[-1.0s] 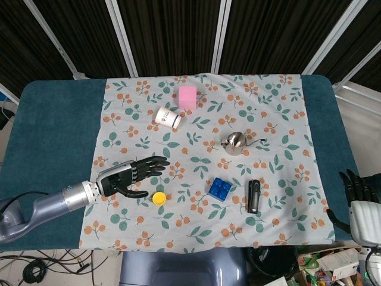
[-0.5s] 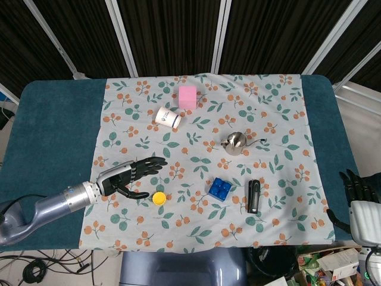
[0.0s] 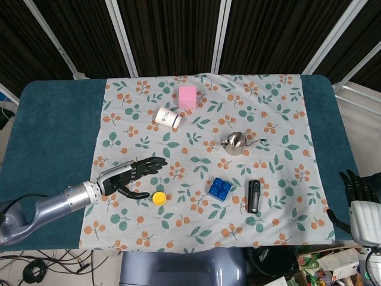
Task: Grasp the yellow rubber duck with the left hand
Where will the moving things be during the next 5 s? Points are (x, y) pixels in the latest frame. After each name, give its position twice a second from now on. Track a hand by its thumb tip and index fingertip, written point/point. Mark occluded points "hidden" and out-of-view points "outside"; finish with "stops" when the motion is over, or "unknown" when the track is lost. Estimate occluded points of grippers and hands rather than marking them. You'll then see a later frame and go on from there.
yellow rubber duck: hidden (146, 170) (146, 170) (146, 170) (146, 170) (146, 170) (146, 170) (145, 169) (155, 181) (157, 198) (158, 198)
left robot hand: (149, 195)/(167, 163) (146, 193)/(161, 159) (133, 182)/(145, 145) (123, 173)/(133, 144) (133, 174)/(141, 154) (141, 176)/(146, 162) (144, 176)/(148, 165) (145, 175)/(147, 165) (153, 187)/(158, 177) (156, 205)/(162, 195) (157, 204)/(163, 196)

